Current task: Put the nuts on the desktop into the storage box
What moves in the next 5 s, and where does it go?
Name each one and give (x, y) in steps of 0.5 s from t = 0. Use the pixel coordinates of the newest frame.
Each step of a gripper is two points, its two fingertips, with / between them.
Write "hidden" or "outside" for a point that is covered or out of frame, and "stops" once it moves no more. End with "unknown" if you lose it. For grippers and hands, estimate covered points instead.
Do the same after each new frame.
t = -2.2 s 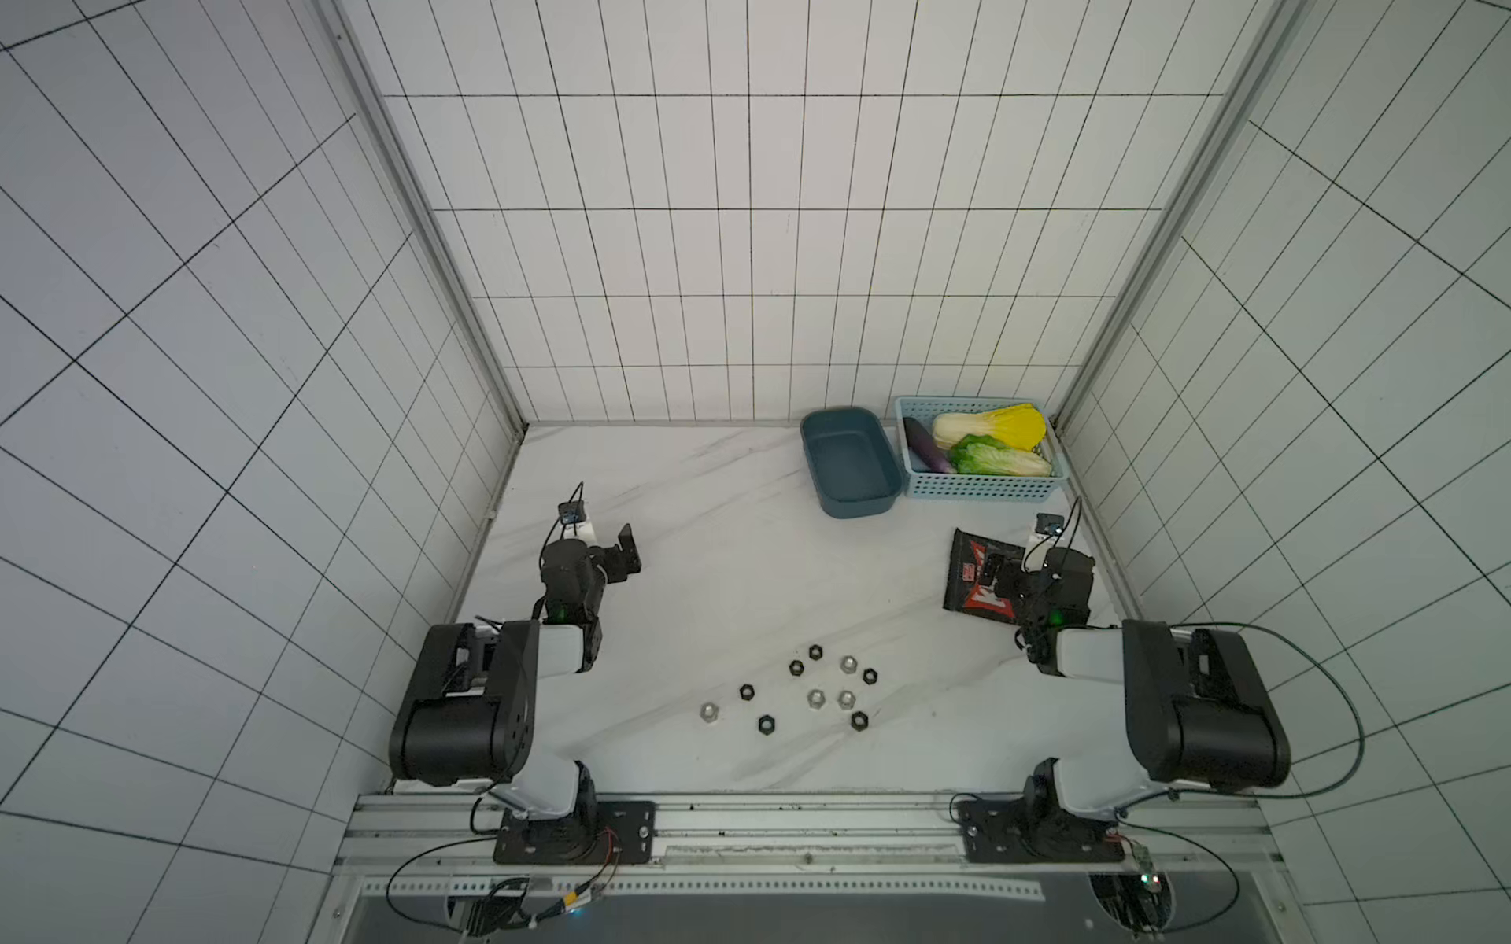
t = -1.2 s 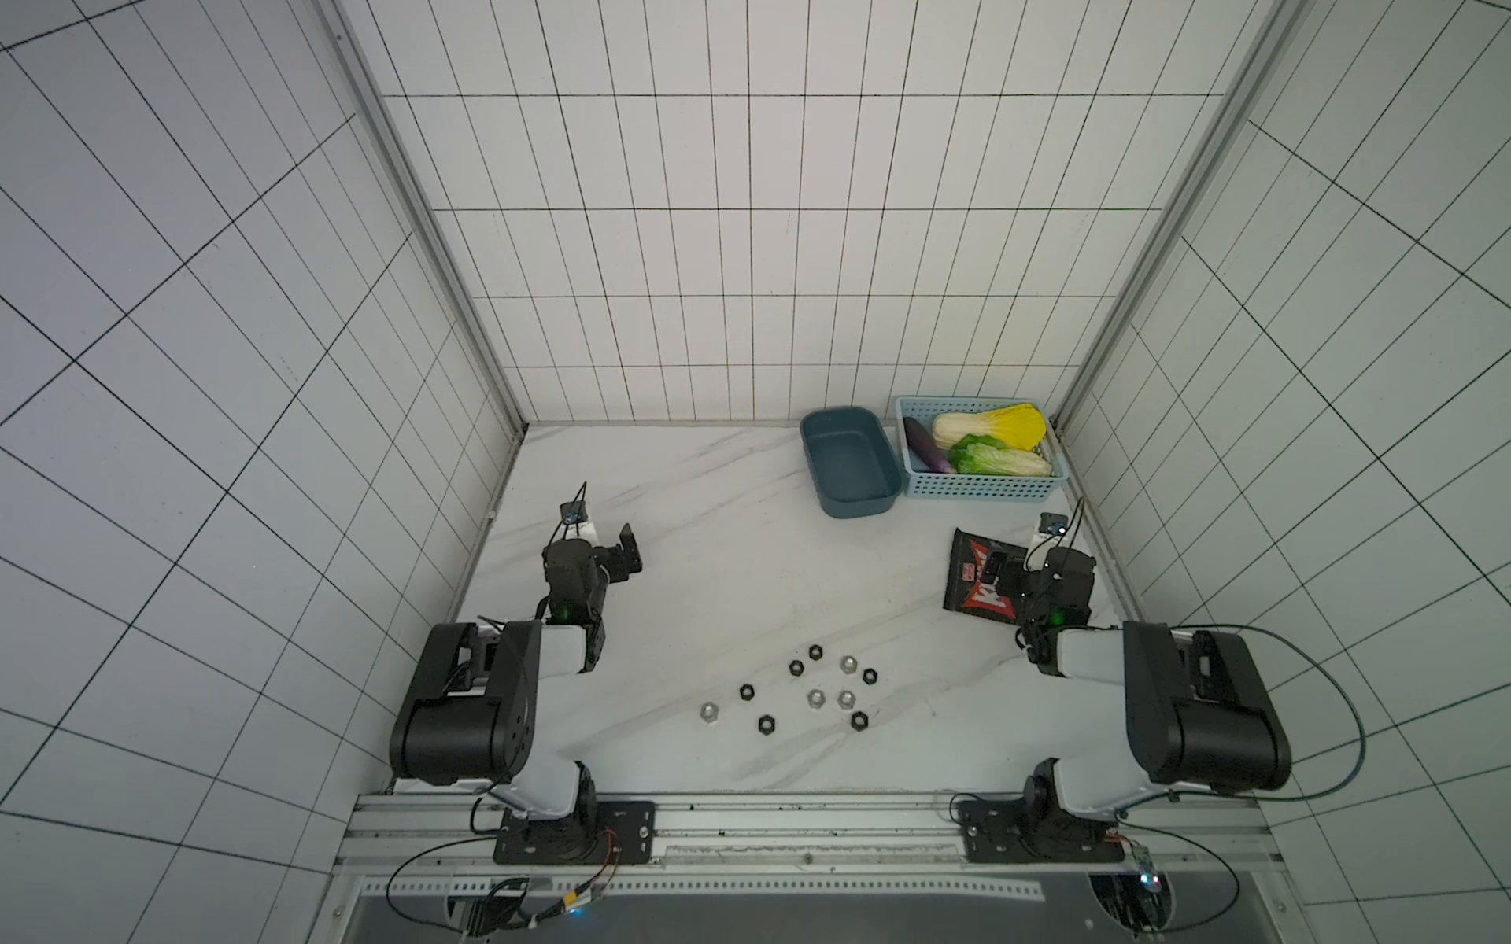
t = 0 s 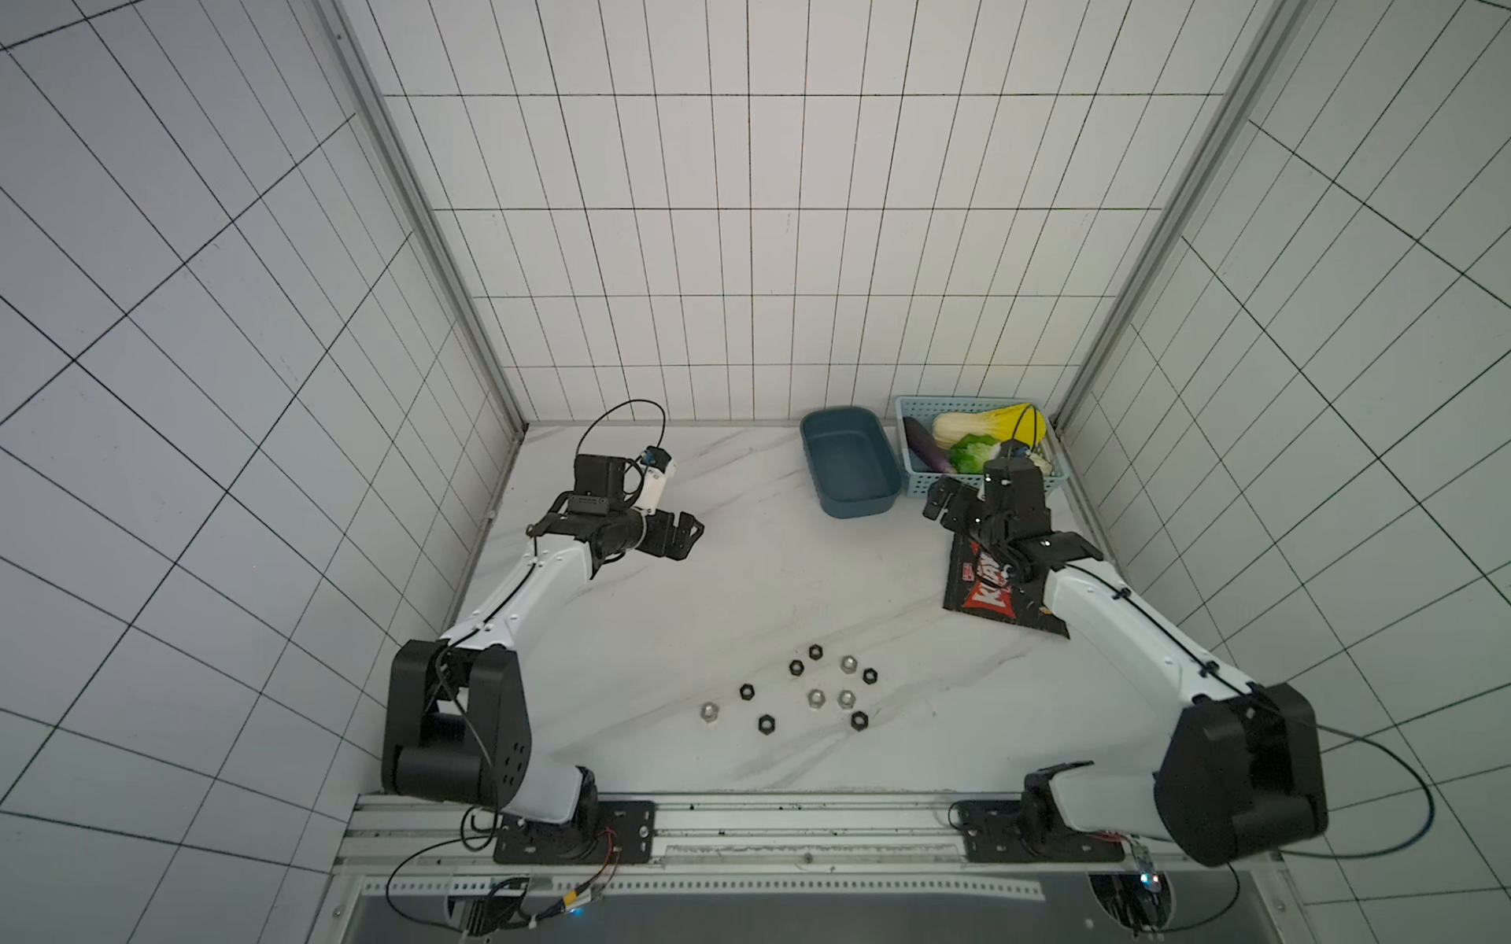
dark teal storage box: (850, 460) (850, 460) (845, 463) (826, 490) (789, 545) (749, 561) (738, 555) stops
robot's left gripper: (654, 516)/(700, 530) (646, 526)/(691, 542) (647, 530)/(692, 547) (646, 533)/(691, 550) (644, 533)/(690, 550) (649, 535)/(693, 554) (657, 540)/(699, 561) (702, 537)/(734, 571) (736, 564)/(761, 603) stops
robot's right gripper: (930, 485)/(982, 507) (880, 469)/(923, 492) (870, 487)/(899, 505) (874, 513)/(887, 519) (850, 535)/(856, 536) (794, 525)/(799, 524) (776, 512)/(790, 508) (828, 537)/(856, 528) (863, 675)/(896, 666) (861, 678)/(887, 670) (868, 675)/(881, 671)

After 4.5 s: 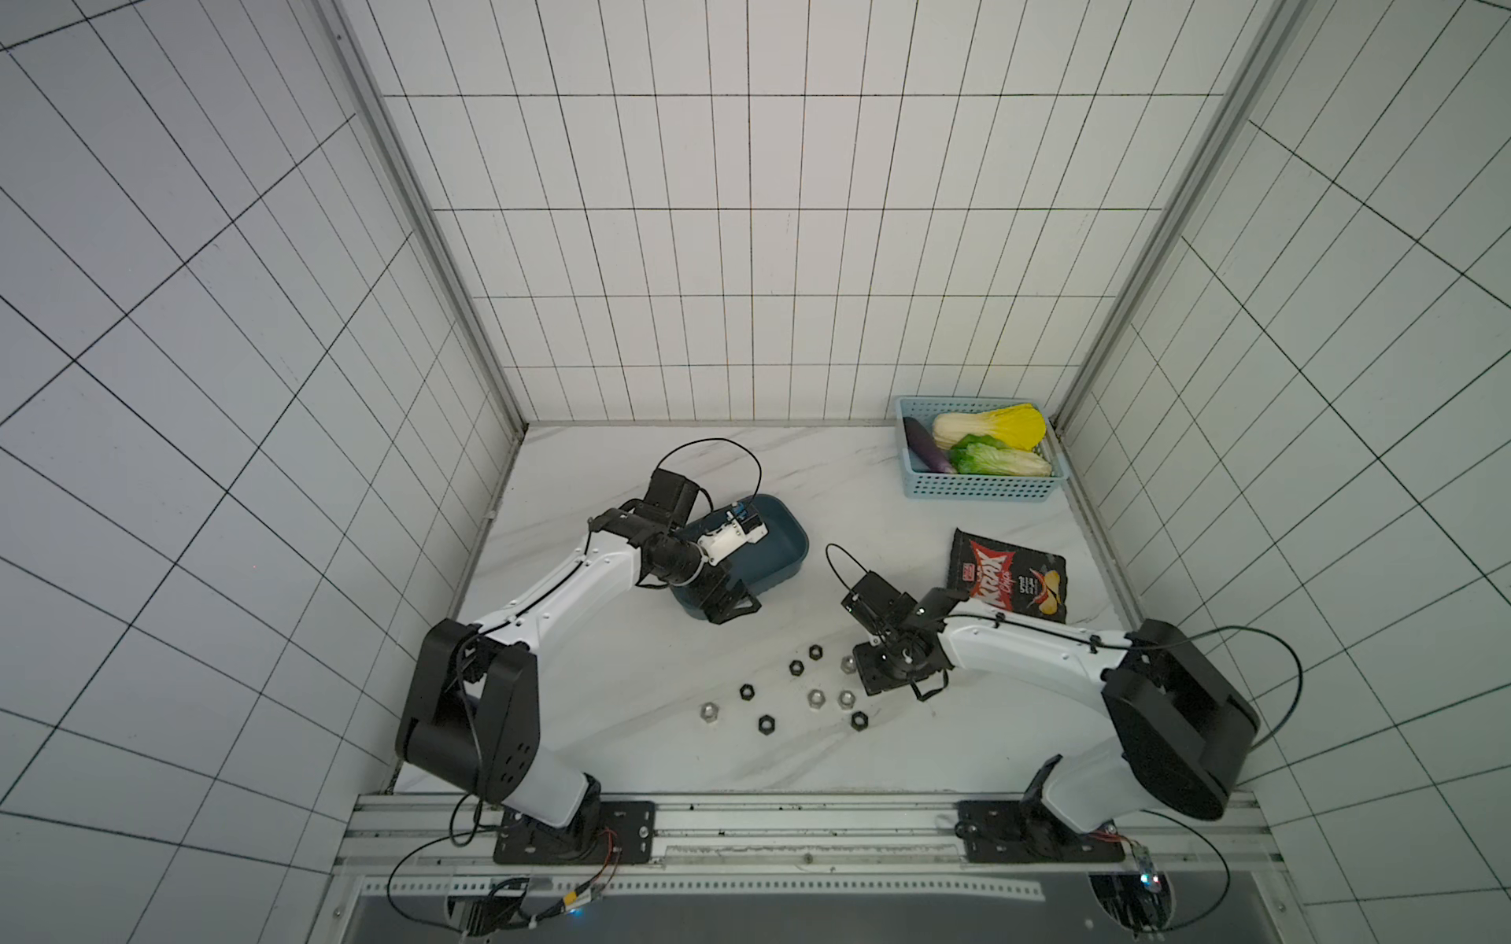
robot's left gripper: (731, 569)/(758, 607) (731, 569)/(757, 607) (748, 543)/(778, 570) (795, 562)/(805, 547) (810, 565)/(812, 544) (809, 556)/(810, 549) (811, 556)/(811, 551) (756, 518)/(760, 514) (730, 527)/(738, 529) (737, 522)/(745, 526) (749, 522)/(757, 526)
robot's right gripper: (861, 678)/(887, 670) (868, 675)/(881, 671) (872, 626)/(884, 622) (847, 558)/(859, 552) (807, 547)/(816, 540) (797, 552)/(807, 544) (794, 555)/(819, 536) (802, 579)/(837, 551) (789, 589)/(827, 569) stops

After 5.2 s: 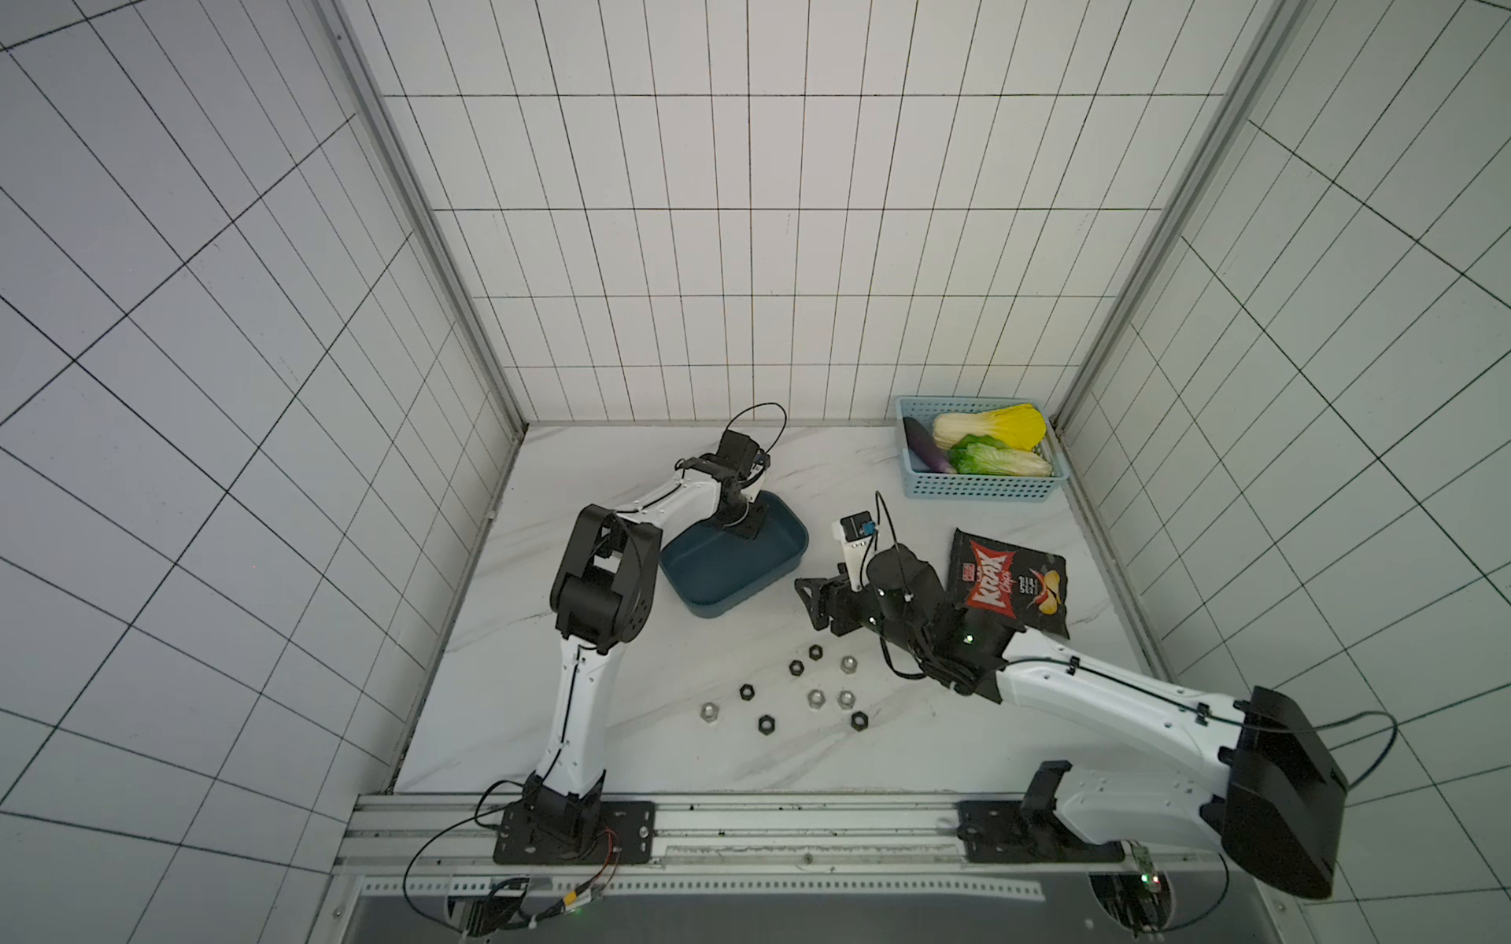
silver hex nut: (848, 663) (848, 663) (848, 663) (848, 663) (848, 663) (848, 663) hidden hidden hidden (833, 536) (821, 543)
robot's left gripper: (747, 525)/(756, 528) (746, 524)/(762, 530) (744, 493)/(767, 502) (676, 522)/(701, 525) (668, 524)/(695, 527) (668, 527)/(695, 530) (668, 526)/(695, 530) (674, 529)/(702, 533) (706, 524)/(732, 526) (794, 540)/(799, 526) (819, 561)/(818, 542)
robot's right gripper: (796, 582)/(836, 567) (814, 595)/(857, 582) (844, 641)/(886, 628) (835, 663)/(872, 653) (838, 663)/(864, 656) (843, 660)/(857, 657) (846, 666)/(865, 662) (842, 643)/(857, 639) (843, 570)/(857, 564) (838, 536)/(852, 528) (814, 552)/(825, 540)

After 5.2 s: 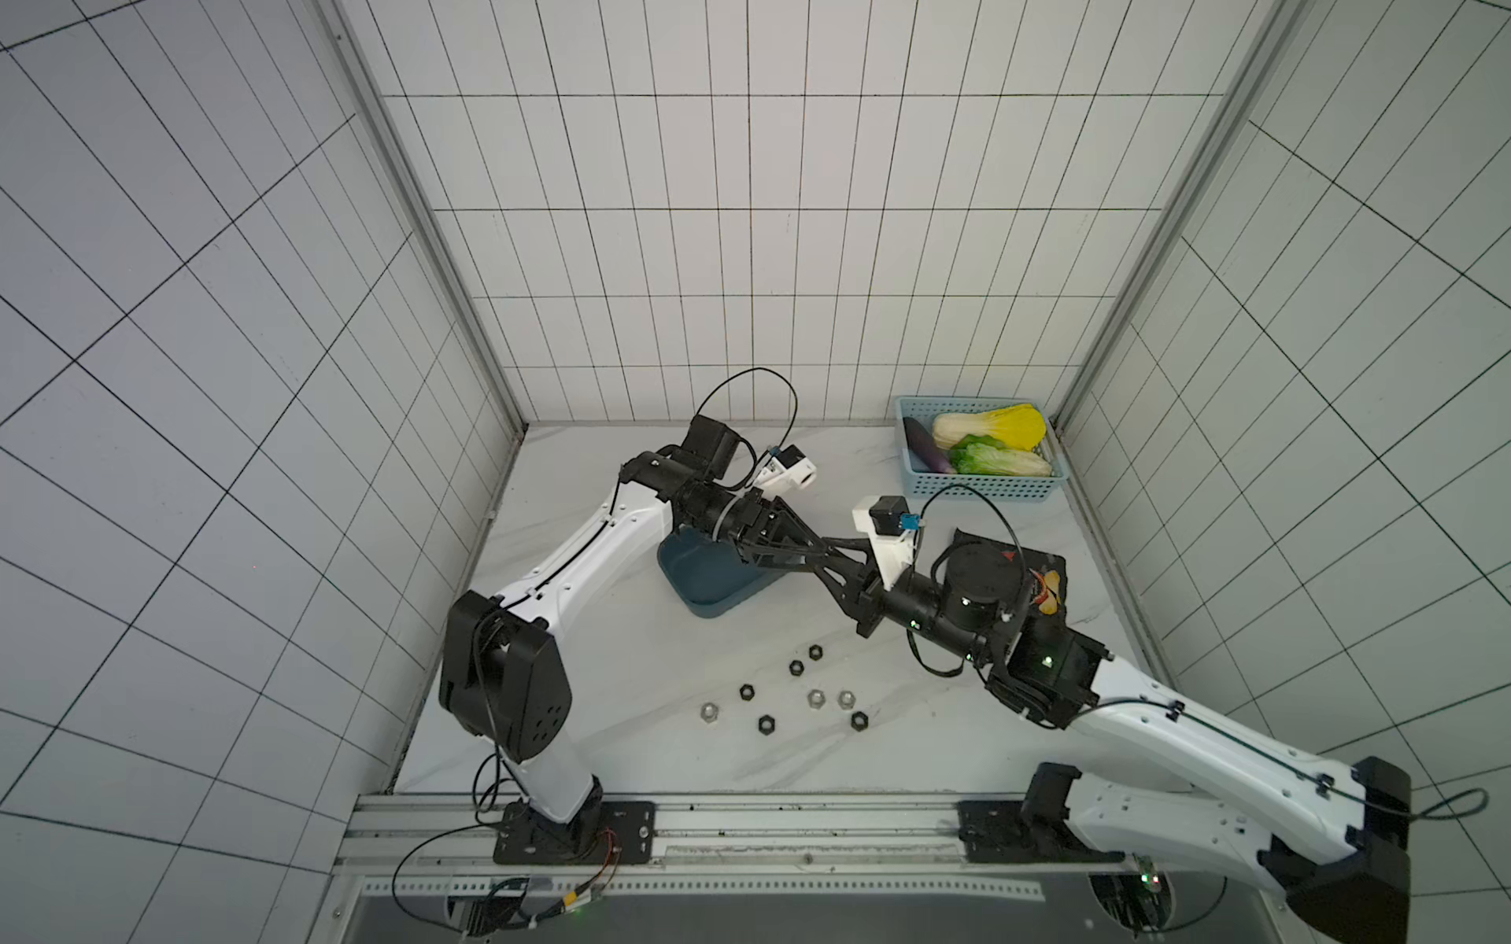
silver hex nut: (812, 548) (812, 551) (810, 542) hidden hidden hidden hidden hidden (763, 531) stops
robot's left gripper: (824, 564)/(824, 551) (823, 563)/(824, 556) (814, 548)/(814, 542) (778, 515)/(785, 515) (762, 526)/(772, 530) (755, 524)/(765, 529) (760, 533)/(770, 538) (758, 529)/(777, 538) (748, 499)/(772, 509) (669, 511)/(700, 514) (660, 520)/(695, 525)
robot's right gripper: (808, 556)/(820, 544) (807, 560)/(819, 547) (807, 563)/(836, 539) (810, 596)/(856, 559) (804, 605)/(856, 578) (815, 606)/(870, 582) (822, 602)/(879, 581) (832, 645)/(886, 620) (826, 663)/(865, 643) (809, 661)/(837, 645) (807, 655)/(828, 643)

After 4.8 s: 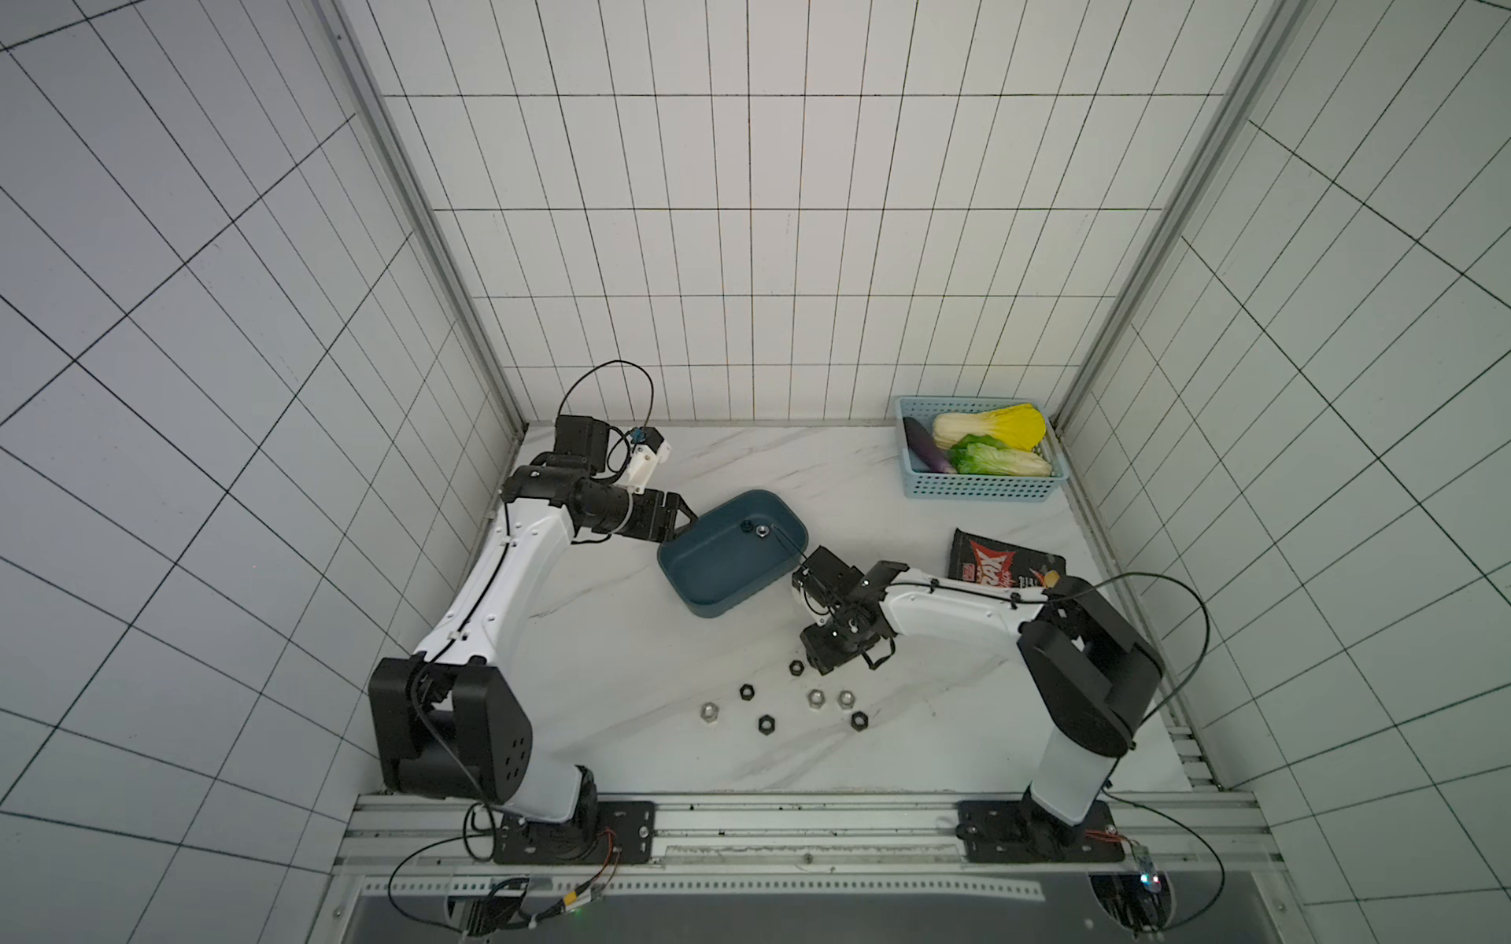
black hex nut: hidden hidden hidden (844, 555) (833, 562) (825, 574) (828, 601) (831, 629) (790, 618) (755, 607) (755, 607)
robot's left gripper: (660, 517)/(695, 522) (664, 523)/(699, 530) (733, 535)/(759, 546) (802, 561)/(807, 552) (826, 581)/(826, 567) (831, 578)/(831, 570) (828, 571)/(828, 568) (822, 571)/(823, 566) (783, 562)/(792, 559) (705, 539)/(726, 538) (645, 539)/(678, 535)
robot's right gripper: (809, 660)/(832, 647) (811, 651)/(822, 645) (830, 587)/(840, 581) (840, 563)/(850, 555) (823, 575)/(832, 565) (820, 572)/(830, 561) (817, 577)/(834, 558) (819, 580)/(837, 560) (829, 602)/(849, 585) (799, 633)/(818, 618) (754, 615)/(774, 598)

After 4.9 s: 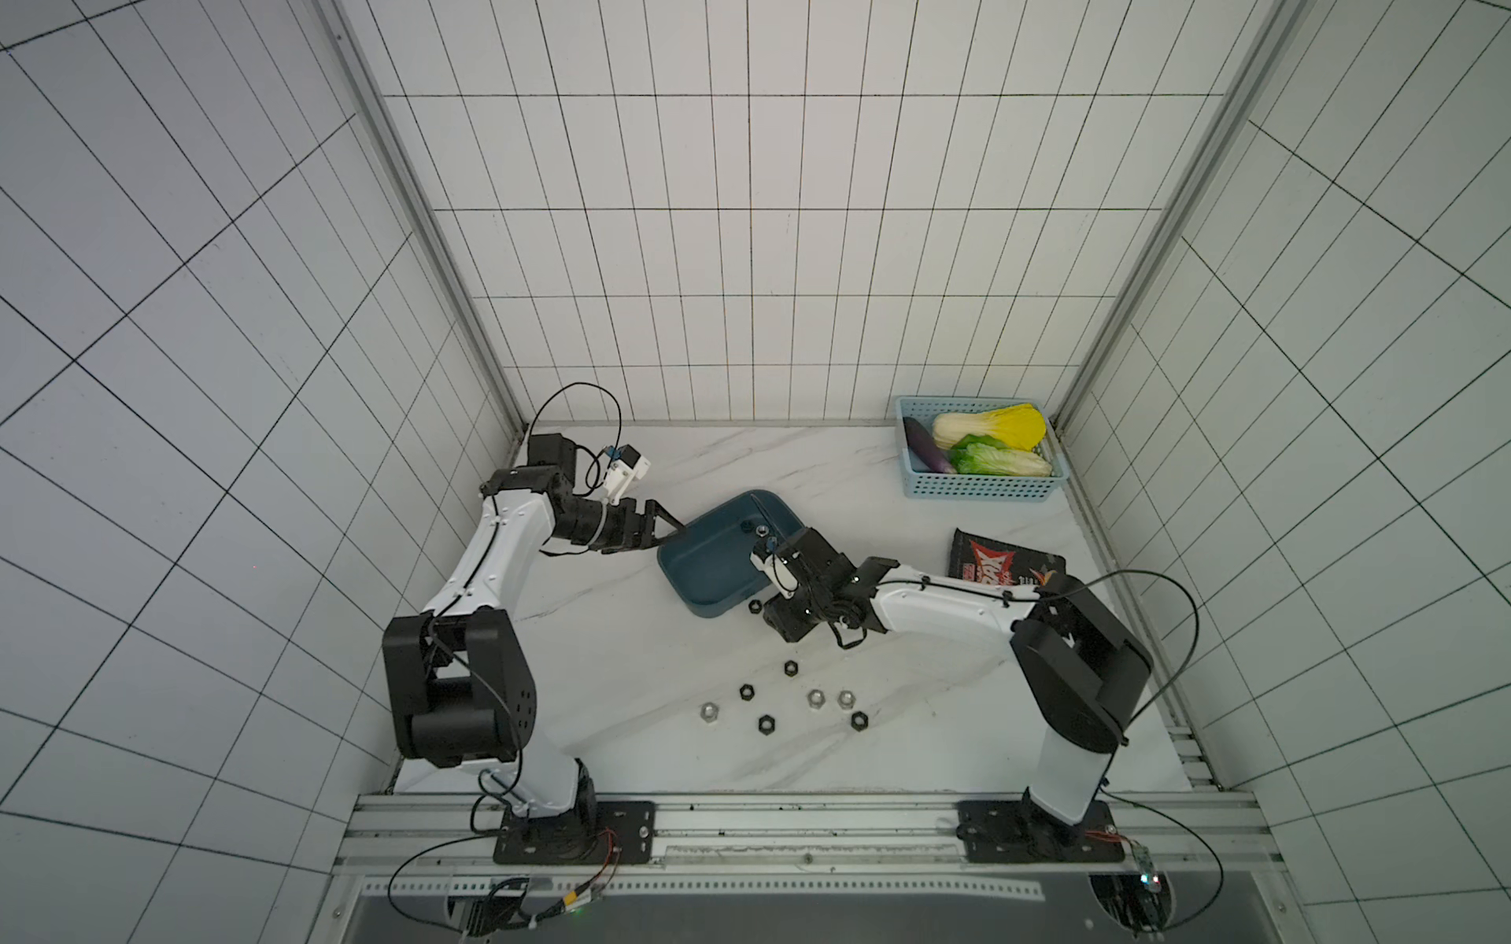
black hex nut: (755, 607) hidden hidden hidden hidden hidden (795, 553) (791, 555) hidden hidden hidden
robot's left gripper: (655, 538)/(685, 533) (633, 541)/(669, 538) (630, 539)/(667, 537) (638, 539)/(674, 540) (663, 542)/(697, 546) (751, 530)/(770, 527) (803, 558)/(807, 549) (807, 559)/(808, 555) (808, 560)/(809, 558) (786, 528)/(787, 528) (750, 517)/(754, 519)
robot's right gripper: (763, 617)/(783, 600) (743, 607)/(760, 593) (744, 602)/(756, 592) (763, 611)/(772, 604) (779, 598)/(788, 591) (804, 565)/(813, 554) (795, 562)/(803, 549) (795, 562)/(802, 548) (794, 569)/(805, 551) (806, 587)/(826, 551) (816, 597)/(839, 565)

